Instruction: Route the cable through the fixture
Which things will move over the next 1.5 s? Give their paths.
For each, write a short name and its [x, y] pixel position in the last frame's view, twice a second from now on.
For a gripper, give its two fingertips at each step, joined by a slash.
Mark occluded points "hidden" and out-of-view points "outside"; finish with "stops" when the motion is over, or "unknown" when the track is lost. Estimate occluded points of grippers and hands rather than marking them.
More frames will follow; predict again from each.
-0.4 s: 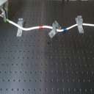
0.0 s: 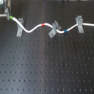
white cable with colored bands: [45, 24] [43, 23] [45, 22] [46, 22]
robot gripper: [8, 19]/[10, 17] [12, 17]/[13, 14] [12, 21]/[13, 18] [12, 25]/[13, 22]

